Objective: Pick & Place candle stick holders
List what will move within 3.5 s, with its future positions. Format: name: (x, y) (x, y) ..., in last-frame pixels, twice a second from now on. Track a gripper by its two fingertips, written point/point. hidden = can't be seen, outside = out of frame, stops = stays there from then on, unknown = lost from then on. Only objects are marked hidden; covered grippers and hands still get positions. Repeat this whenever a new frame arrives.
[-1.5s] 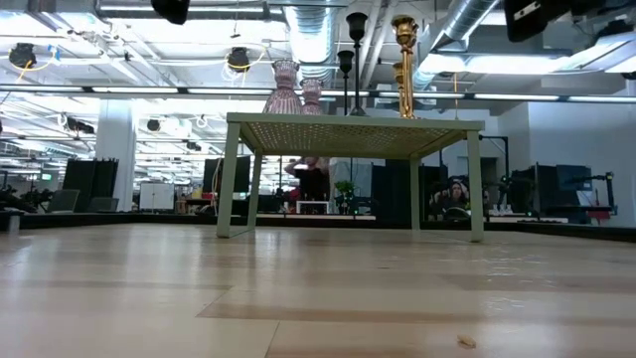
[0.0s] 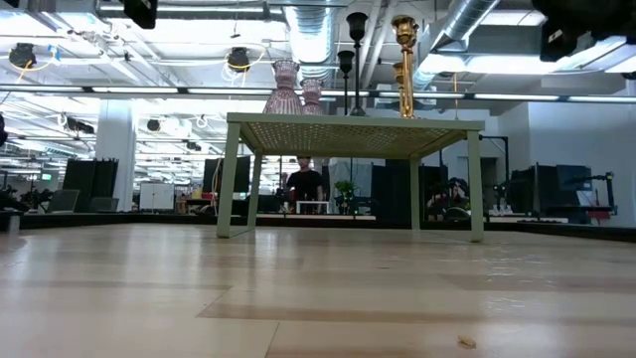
robot's left gripper: outside outside (145, 11)/(145, 11) (161, 78)/(161, 78) (159, 77)/(159, 76) (160, 115)/(159, 115) (155, 123)/(154, 122) (152, 142)/(152, 142)
robot's right gripper: outside (531, 5)/(531, 5) (531, 5)/(531, 5) (513, 49)/(513, 49) (510, 76)/(510, 76) (510, 77)/(510, 77) (510, 86)/(510, 86) (510, 86)/(510, 86)

